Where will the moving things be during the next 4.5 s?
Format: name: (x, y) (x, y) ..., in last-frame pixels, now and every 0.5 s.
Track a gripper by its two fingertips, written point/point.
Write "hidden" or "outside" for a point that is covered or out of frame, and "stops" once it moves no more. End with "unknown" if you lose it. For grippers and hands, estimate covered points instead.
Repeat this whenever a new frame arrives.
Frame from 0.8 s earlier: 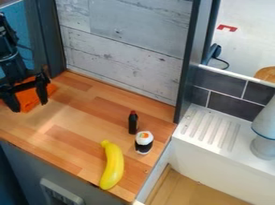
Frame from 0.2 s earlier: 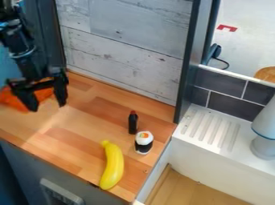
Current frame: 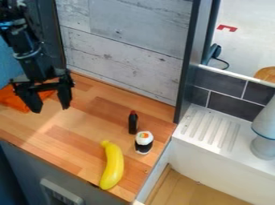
yellow banana: (113, 165) (113, 165) (113, 165) (113, 165) (108, 155) (96, 129) (84, 103) (94, 90) (105, 89) (121, 99)
black robot gripper: (37, 113)/(66, 109) (66, 140)/(95, 142) (86, 160)/(115, 166) (93, 169)/(121, 176) (93, 164)/(120, 170) (83, 138)/(109, 142) (73, 113)/(97, 113) (86, 100)/(106, 98) (98, 98)/(116, 95) (113, 109)/(131, 105)

